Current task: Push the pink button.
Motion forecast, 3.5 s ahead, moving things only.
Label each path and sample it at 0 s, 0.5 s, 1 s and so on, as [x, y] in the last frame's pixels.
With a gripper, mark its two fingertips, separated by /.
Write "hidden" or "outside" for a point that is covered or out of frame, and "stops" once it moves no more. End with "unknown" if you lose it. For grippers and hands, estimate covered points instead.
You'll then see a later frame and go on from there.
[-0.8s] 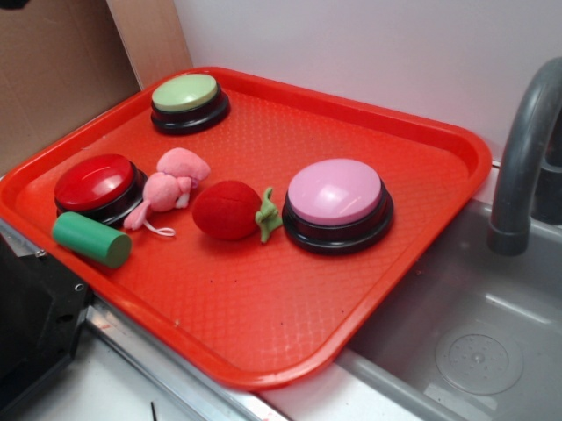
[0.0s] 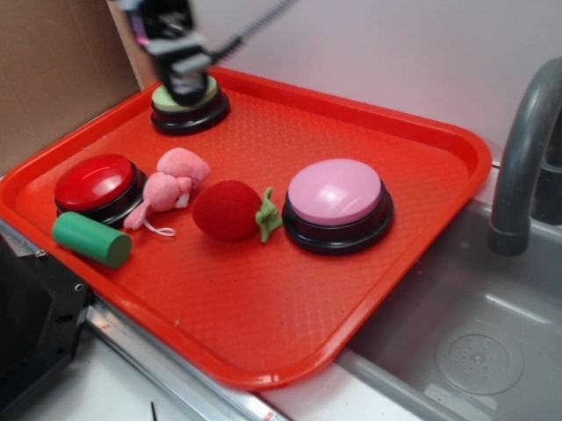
robot's right gripper: [173, 61]/[200, 95] [297, 140]/[297, 183] [322, 168]/[322, 215] [328, 172]/[326, 220] [312, 140]/[313, 188] [302, 112]/[304, 162] [288, 83]/[291, 133] [269, 69]/[275, 118]

